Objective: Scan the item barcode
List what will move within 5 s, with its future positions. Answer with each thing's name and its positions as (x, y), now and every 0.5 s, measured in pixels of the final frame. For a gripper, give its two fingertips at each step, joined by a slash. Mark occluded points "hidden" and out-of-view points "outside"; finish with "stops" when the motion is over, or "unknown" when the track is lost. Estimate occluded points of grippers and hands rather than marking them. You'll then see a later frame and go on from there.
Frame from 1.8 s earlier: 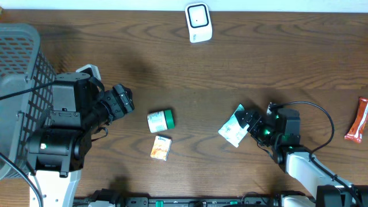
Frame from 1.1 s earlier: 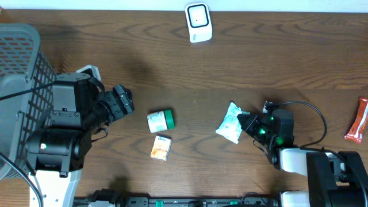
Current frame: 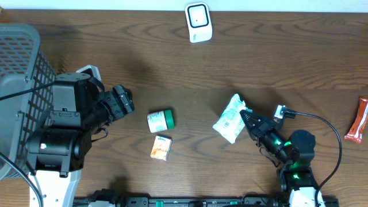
light teal pouch: (232, 118) (231, 67) (229, 15) hidden (181, 10) hidden hidden hidden hidden (366, 95) (366, 95)
robot's right gripper: (242, 112)/(242, 112) (254, 70)/(254, 70) (238, 2)/(238, 2) outside (196, 5)/(196, 5) (190, 15)/(190, 15) (278, 23)/(278, 23) (356, 86)/(356, 86) (304, 68)/(329, 80) (234, 83)/(259, 89) (192, 100)/(218, 106)

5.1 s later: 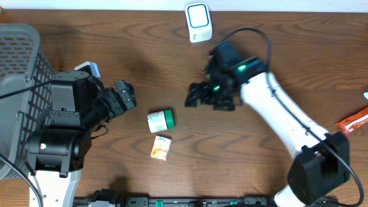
white jar with green lid: (160, 121) (160, 121) (160, 121) hidden hidden hidden (217, 100) (225, 93) (222, 97) (210, 106) (198, 115)
robot's left gripper: (101, 93)/(131, 82) (63, 99)/(100, 87) (53, 117)/(91, 103) (54, 118)/(92, 104) (52, 123)/(90, 108) (51, 125)/(89, 110) (54, 129)/(92, 114) (57, 135)/(95, 120) stops
robot's right gripper: (185, 105)/(211, 108) (163, 112)/(190, 105) (150, 117)/(177, 110) (144, 120)/(171, 114) (151, 123)/(171, 118) (179, 119)/(198, 113) (202, 106)/(219, 98) (215, 97)/(232, 88) (215, 107)/(228, 95) (197, 119)/(211, 103) (191, 127)/(207, 110)

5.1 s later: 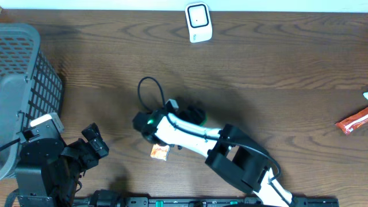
white jar with green lid: (196, 117) (206, 113) (209, 109) (209, 109) (209, 109) (214, 122) (214, 122) (216, 125) (215, 123) stops
robot's right gripper: (187, 130)/(203, 113) (194, 124)/(207, 107) (194, 120)/(211, 106) (166, 102)/(193, 102) (195, 90)/(200, 92) (205, 112)/(207, 113) (215, 122)/(219, 123) (201, 116)/(226, 130) (206, 106)/(220, 130) (215, 108)/(229, 128) (219, 111)/(230, 124)

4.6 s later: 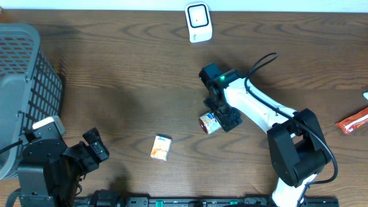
white jar with green lid: (213, 121) (213, 122) (213, 123) (213, 117) (207, 91) (205, 84) (205, 88) (206, 93) (207, 96) stops
robot's right gripper: (215, 110)/(229, 128) (218, 110)/(231, 125) (212, 112)/(226, 127) (211, 111)/(224, 120) (197, 75)/(214, 77) (199, 67)/(217, 67) (208, 79)/(224, 81) (198, 84)/(221, 87) (185, 88)/(207, 87) (185, 90)/(186, 90) (194, 106)/(194, 106)

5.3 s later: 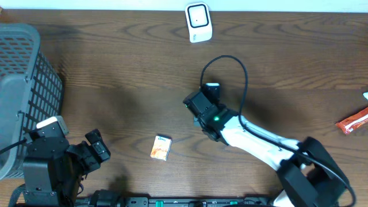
white jar with green lid: hidden (208, 97) (208, 97) hidden (208, 97) (209, 99) (211, 102) (216, 108) stops
robot's right gripper: (208, 107)/(210, 107) (204, 105)/(226, 122) (194, 83)/(201, 110) (191, 85)/(196, 114) (203, 82)/(208, 107) (206, 91)/(211, 103) (203, 96)/(218, 101) (209, 100)/(237, 93) (202, 94)/(228, 105) (204, 108)/(228, 118) (206, 106)/(224, 116)

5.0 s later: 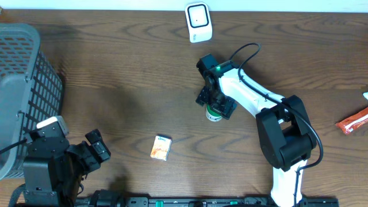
white jar with green lid: (215, 109) (215, 106) (216, 104) (216, 104) (217, 105) (216, 108) (206, 107) (202, 106) hidden hidden hidden
robot's right gripper: (206, 106)/(224, 116) (205, 108)/(231, 106) (204, 113)/(230, 111) (205, 107)/(230, 105) (206, 108)/(227, 104) (211, 115)/(227, 112) (193, 112)/(210, 114) (188, 98)/(204, 99) (187, 32)/(206, 30) outside (188, 2)/(204, 1)

